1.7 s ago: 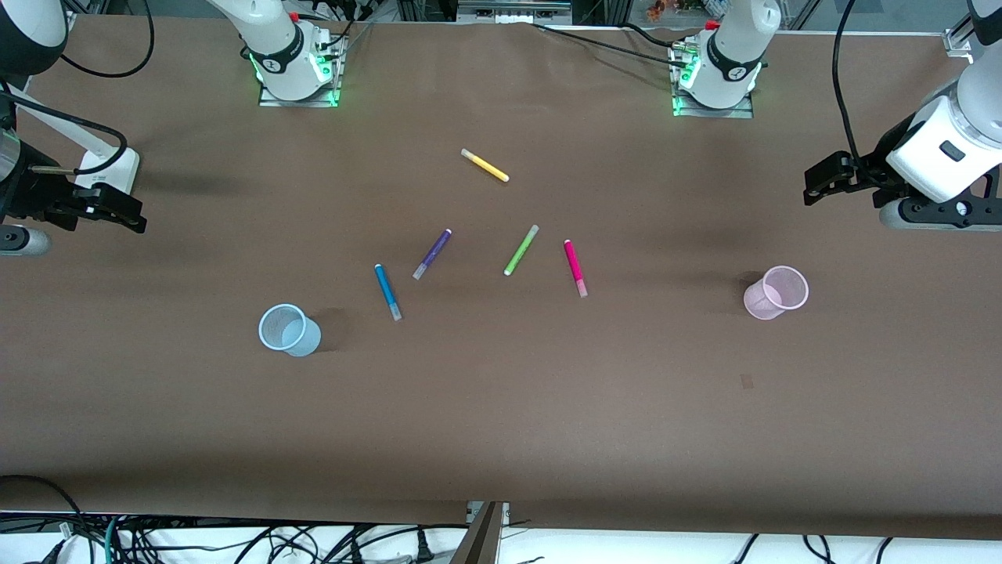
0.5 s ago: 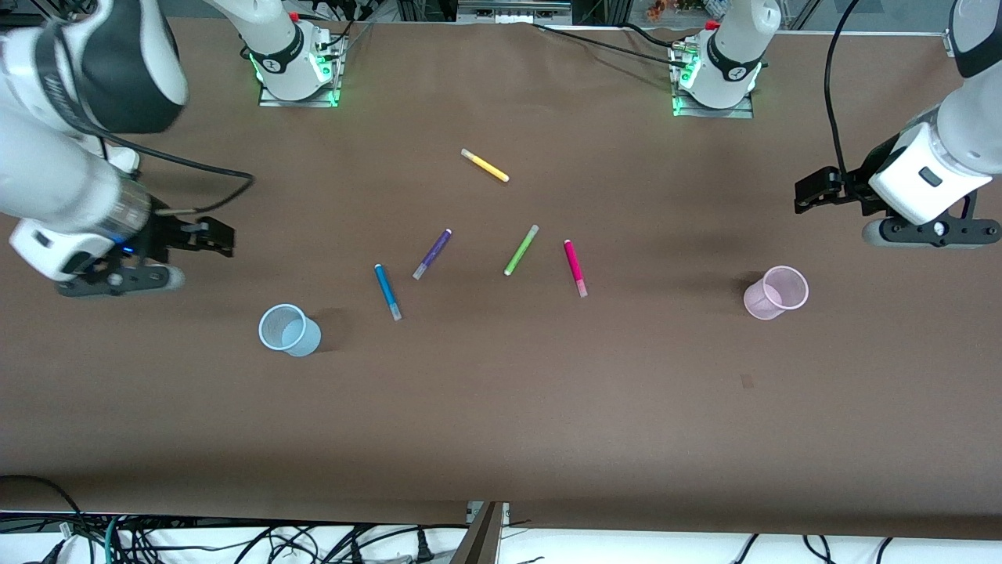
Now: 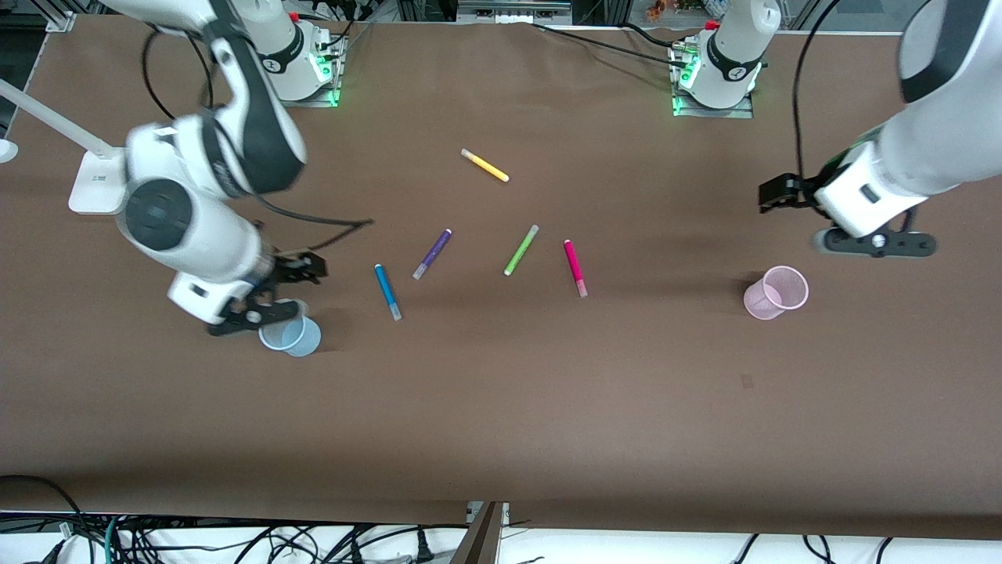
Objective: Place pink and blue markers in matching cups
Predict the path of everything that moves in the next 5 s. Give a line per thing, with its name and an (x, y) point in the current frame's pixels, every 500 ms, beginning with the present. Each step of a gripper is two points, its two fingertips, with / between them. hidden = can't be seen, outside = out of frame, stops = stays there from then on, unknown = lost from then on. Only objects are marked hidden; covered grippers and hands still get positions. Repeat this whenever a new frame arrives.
blue marker: (387, 291) (387, 291) hidden hidden hidden hidden hidden hidden hidden (313, 327) (301, 325)
robot's left gripper: (761, 206)/(820, 210) (689, 229)/(743, 228) (603, 249)/(649, 243) (568, 253)/(611, 248) (571, 253)/(612, 248) (559, 256)/(599, 251) (553, 256)/(592, 252) (555, 259)/(587, 255) (568, 263)/(580, 262) (583, 269)/(591, 268) (730, 230)/(742, 230)
robot's right gripper: (263, 292)/(315, 281) (333, 318)/(377, 303) (359, 324)/(399, 309) (363, 322)/(403, 306) (368, 324)/(407, 308) (369, 323)/(406, 307) (385, 319)/(394, 315) (385, 331)/(392, 327) (367, 336)/(375, 331) (330, 337)/(337, 330) (310, 338)/(315, 330)

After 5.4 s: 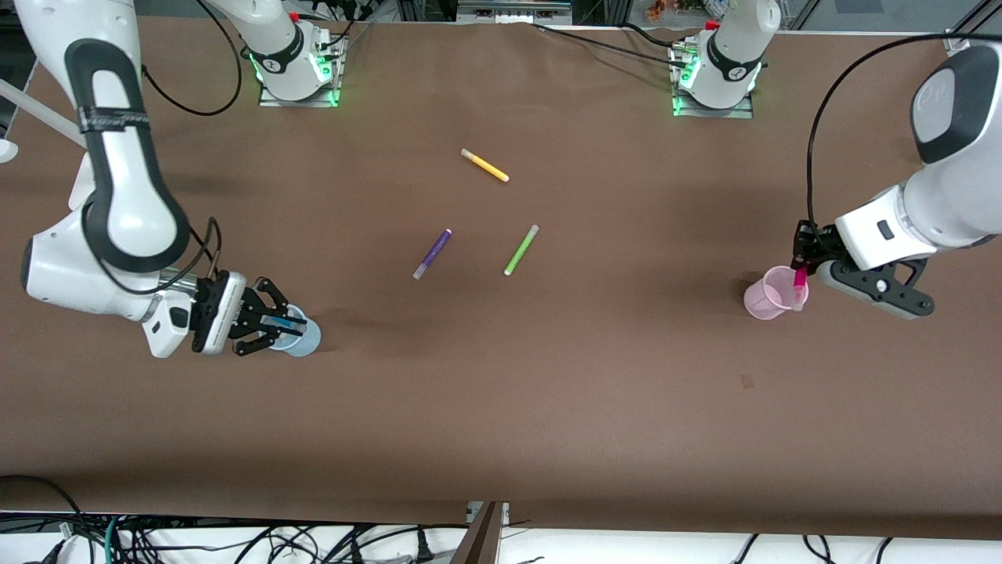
pink marker: (800, 280) (770, 289) (771, 279) (775, 278) (772, 284) stops
robot's left gripper: (794, 264)/(804, 269) (763, 286)/(770, 294) (763, 271)/(769, 279) (771, 273)/(775, 281) (765, 281)/(770, 290) (778, 278)/(800, 315) (823, 264)/(857, 301) (808, 230)/(864, 251) (782, 210)/(845, 216) (788, 212)/(853, 215) (794, 214)/(859, 217)
robot's right gripper: (301, 332)/(304, 324) (299, 331)/(302, 318) (259, 352)/(280, 307) (213, 313)/(254, 291) (150, 261)/(205, 257) (106, 205)/(165, 204) (83, 184)/(145, 185) stops

